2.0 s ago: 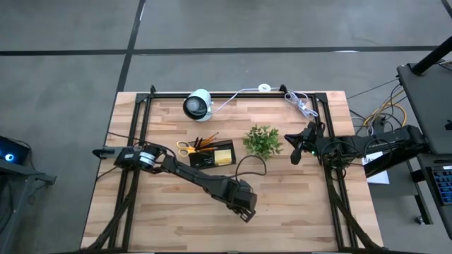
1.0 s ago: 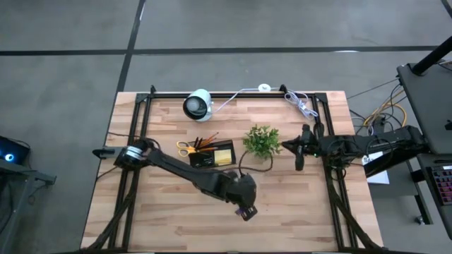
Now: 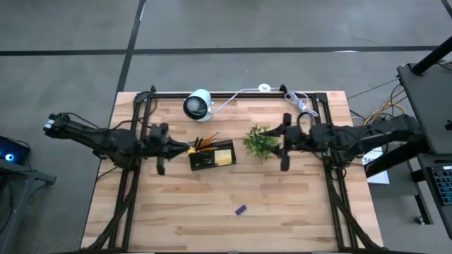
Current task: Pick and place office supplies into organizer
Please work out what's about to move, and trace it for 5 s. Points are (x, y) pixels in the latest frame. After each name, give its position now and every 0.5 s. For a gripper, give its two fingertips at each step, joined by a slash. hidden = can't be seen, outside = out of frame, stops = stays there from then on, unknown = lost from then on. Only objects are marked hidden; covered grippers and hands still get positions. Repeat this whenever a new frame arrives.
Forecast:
robot's left gripper: (185, 144)/(185, 144) (169, 138)/(169, 138) (157, 132)/(157, 132) stops
robot's right gripper: (260, 143)/(261, 134) (241, 177)/(239, 163) (237, 203)/(233, 191) (240, 212)/(235, 202) (244, 215)/(238, 207) (243, 214)/(237, 205) (243, 213)/(239, 208) (242, 212)/(241, 210) (242, 212)/(240, 210) (229, 205)/(228, 203) (207, 182)/(206, 180)

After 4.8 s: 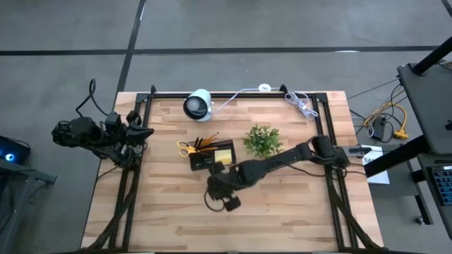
robot's left gripper: (154, 132)/(154, 132) (154, 132)/(154, 132) (154, 132)/(154, 132) (154, 132)/(154, 132) (154, 132)/(154, 132) (154, 132)/(154, 132) (154, 132)/(154, 132) (149, 129)/(149, 129) (144, 126)/(144, 126) (144, 125)/(144, 125) (157, 134)/(157, 134)
robot's right gripper: (216, 192)/(215, 190) (199, 165)/(199, 163) (199, 158)/(199, 156) (199, 157)/(199, 155) (199, 157)/(199, 154) (199, 159)/(199, 153) (196, 155)/(197, 151) (221, 148)/(221, 147) (273, 140)/(273, 140) (291, 143)/(291, 143) (288, 144)/(288, 144)

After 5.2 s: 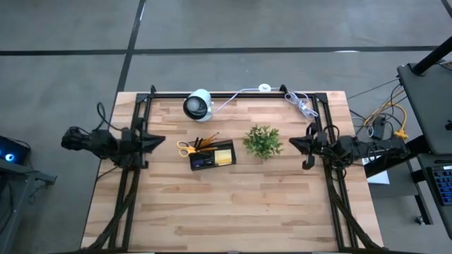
robot's left gripper: (163, 138)/(163, 138) (170, 139)/(170, 139) (175, 142)/(175, 142) stops
robot's right gripper: (289, 139)/(289, 139) (289, 137)/(289, 137) (289, 136)/(289, 136) (287, 145)/(287, 145) (286, 150)/(286, 150) stops

